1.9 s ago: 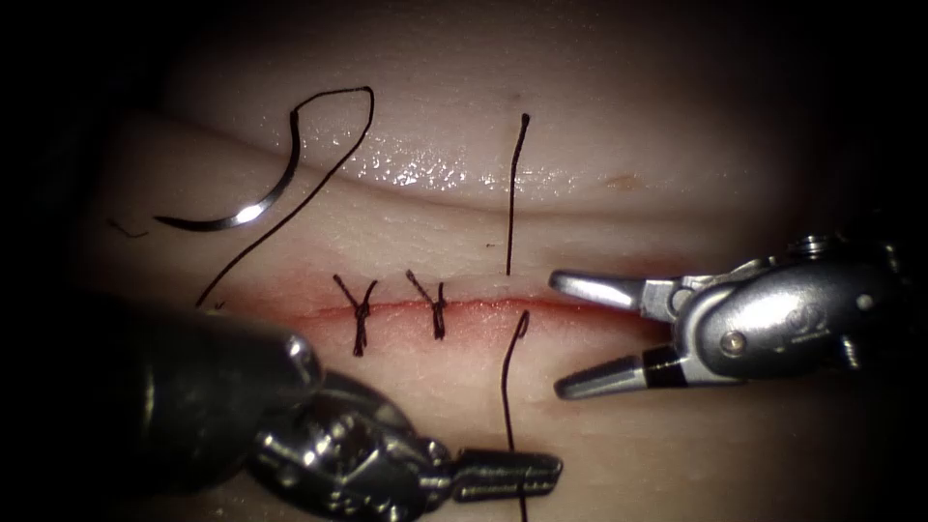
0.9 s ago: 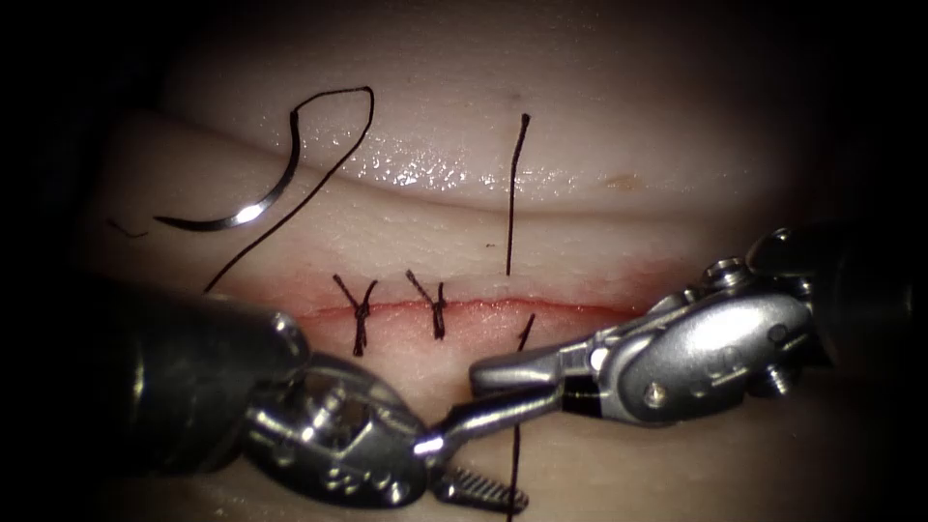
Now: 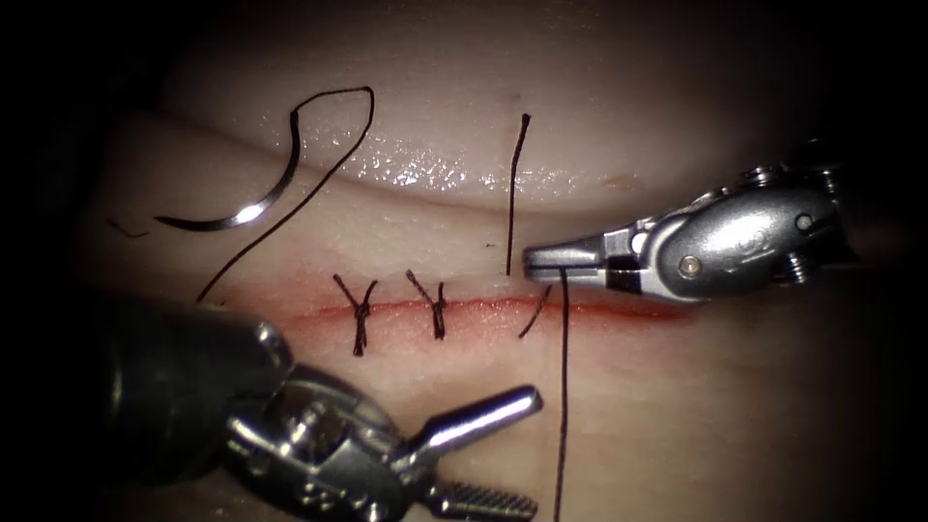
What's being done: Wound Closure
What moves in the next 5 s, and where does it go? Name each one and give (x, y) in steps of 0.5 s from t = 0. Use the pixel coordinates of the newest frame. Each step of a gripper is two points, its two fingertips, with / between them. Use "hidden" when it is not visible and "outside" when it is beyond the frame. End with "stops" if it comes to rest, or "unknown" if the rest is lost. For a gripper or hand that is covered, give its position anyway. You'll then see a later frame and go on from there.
black suture thread: (564, 322) (574, 310) (562, 302) (550, 293) (550, 294) (455, 315) (410, 293) (366, 271) (348, 263) (340, 271) (386, 273)
left gripper: (539, 396)/(536, 510) (580, 405)/(568, 520) (597, 428)/(578, 520) (615, 452)/(587, 520) (613, 494)/(610, 515) (471, 465)/(470, 487) (388, 462)/(387, 483) (304, 458)/(305, 478) (302, 445)/(302, 465) (355, 372)/(355, 391) (443, 326)/(443, 344)
right gripper: (525, 257)/(526, 273) (532, 225)/(534, 241) (522, 204)/(523, 218) (512, 183)/(513, 196) (515, 187)/(516, 203) (539, 223)/(541, 238) (557, 192)/(555, 258) (575, 160)/(570, 277) (503, 155)/(501, 209) (444, 195)/(445, 212) (427, 217)/(427, 233)

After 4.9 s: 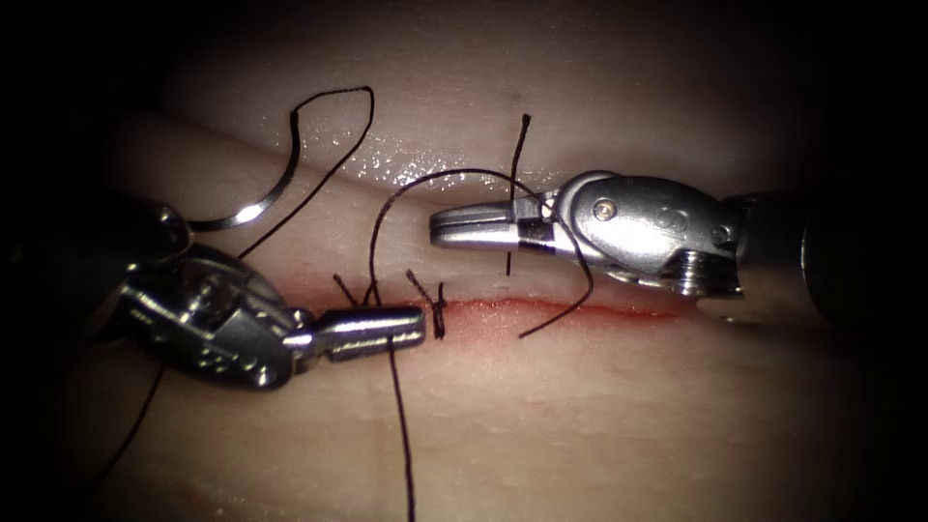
black suture thread: (373, 273) (438, 276) (411, 272) (384, 269) (363, 267) (365, 268) (389, 334) (413, 302) (425, 302) stops
left gripper: (422, 318)/(422, 336) (528, 358)/(526, 377) (527, 284)/(525, 304) (527, 210)/(523, 231) (518, 159)/(513, 180) (474, 199)/(470, 218) (451, 289)/(445, 307) (493, 365)/(490, 384) (540, 346)/(537, 366) (550, 305)/(549, 324) (544, 263)/(544, 282)
right gripper: (432, 219)/(432, 235) (406, 209)/(406, 225) (407, 233)/(414, 280) (408, 257)/(423, 335) (413, 272)/(433, 374) (434, 249)/(454, 349) (439, 232)/(457, 322) (451, 215)/(447, 278) (476, 211)/(447, 288) (509, 187)/(470, 256) (527, 163)/(480, 217)

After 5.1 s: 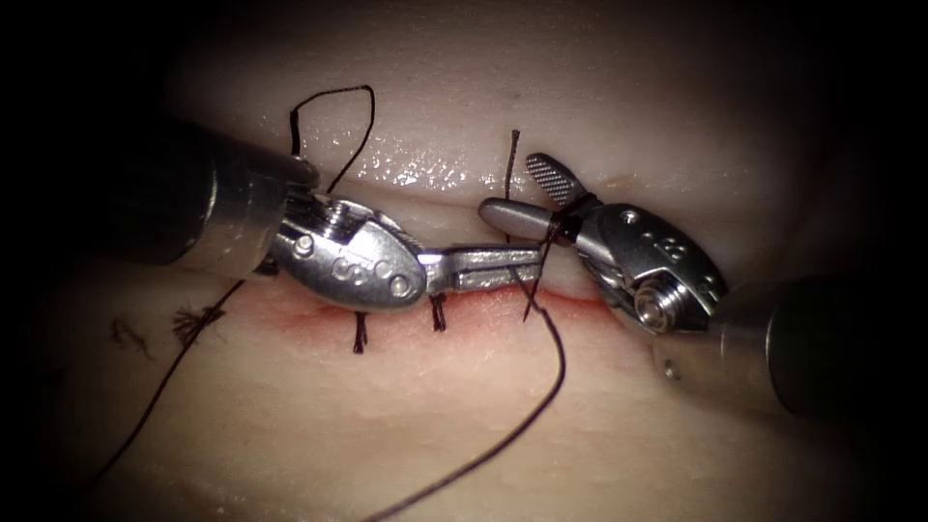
black suture thread: (420, 302) (413, 302) (406, 302) (399, 302) (343, 249) (320, 222) (348, 227) (372, 220) (384, 221) (395, 216) (389, 223)
left gripper: (542, 255)/(542, 274) (530, 260)/(530, 279) (518, 265)/(518, 284) (506, 270)/(506, 289) (471, 136)/(471, 153) (465, 33)/(465, 48) (489, 0)/(489, 13) outside outside outside outside
right gripper: (529, 158)/(481, 209) (523, 158)/(489, 197) (517, 158)/(497, 185) (510, 158)/(505, 173) (514, 213)/(507, 229) (511, 267)/(504, 282) (506, 311)/(499, 326) (513, 347)/(506, 360) (515, 367)/(508, 381) (519, 370)/(512, 384) (510, 377)/(474, 439)

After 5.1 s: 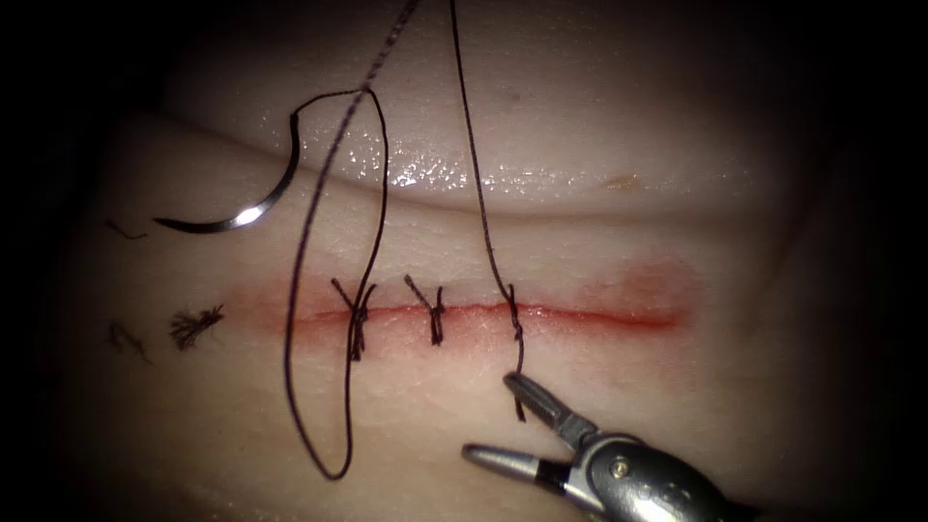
black suture thread: (387, 225) (399, 239) (392, 246) (385, 277) (384, 283) (394, 272) (389, 257) (393, 254) (398, 254) stops
left gripper: outside (486, 0)/(486, 0) (471, 171)/(471, 193) (460, 296)/(458, 318) (452, 337)/(449, 359) (434, 288)/(433, 308) (445, 243)/(443, 263) (458, 232)/(457, 252) (471, 231)/(471, 250) (461, 229)/(461, 246) (461, 236)/(461, 254)
right gripper: (508, 378)/(464, 452) (503, 390)/(450, 479) (525, 271)/(500, 370) (428, 229)/(423, 257) (365, 187)/(363, 202) (380, 179)/(379, 195) (429, 246)/(433, 262) (444, 302)/(456, 321) (450, 356)/(471, 377) (472, 376)/(520, 416) (485, 375)/(555, 430)

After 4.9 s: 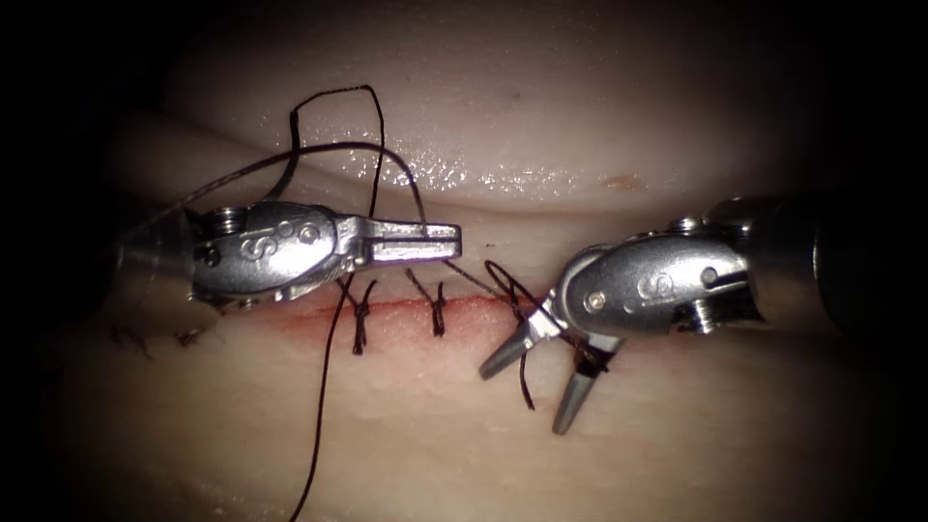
black suture thread: (403, 258) (399, 265) (399, 276) (394, 307) (403, 319) (403, 322) (403, 319) (402, 319) (405, 319) (406, 305) (406, 289)
left gripper: (461, 232)/(461, 251) (461, 251)/(461, 268) (460, 290)/(460, 309) (450, 342)/(450, 361) (494, 487)/(493, 509) outside outside outside outside outside outside
right gripper: (484, 374)/(558, 432) (486, 380)/(539, 419) (509, 393)/(521, 403) (522, 344)/(535, 352) (516, 318)/(529, 326) (492, 296)/(503, 306) (487, 264)/(497, 276) (481, 259)/(491, 272) (488, 225)/(506, 261) (475, 232)/(490, 268) (456, 253)/(464, 280)

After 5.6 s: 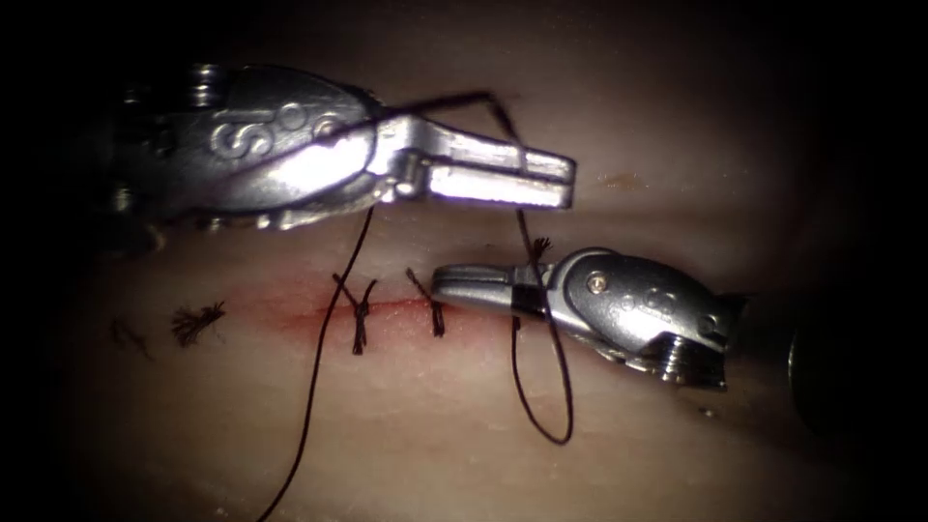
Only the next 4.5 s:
black suture thread: (406, 268) (400, 270) (394, 272) (390, 287) (387, 312) (384, 336) (389, 336) (389, 336) (386, 329) (384, 322)
left gripper: (574, 168)/(570, 199) (549, 186)/(545, 211) (523, 204)/(520, 224) (516, 244)/(513, 262) (520, 298)/(518, 317) (525, 352)/(523, 371) (541, 345)/(539, 365) (541, 349)/(539, 370) (530, 332)/(529, 352) (519, 315)/(518, 334)
right gripper: (434, 277)/(434, 294) (441, 280)/(438, 297) (448, 283)/(443, 299) (472, 266)/(457, 284) (506, 237)/(475, 258) (541, 207)/(494, 232) (577, 228)/(512, 248) (539, 223)/(474, 239) (521, 231)/(483, 242) (503, 238)/(492, 245)

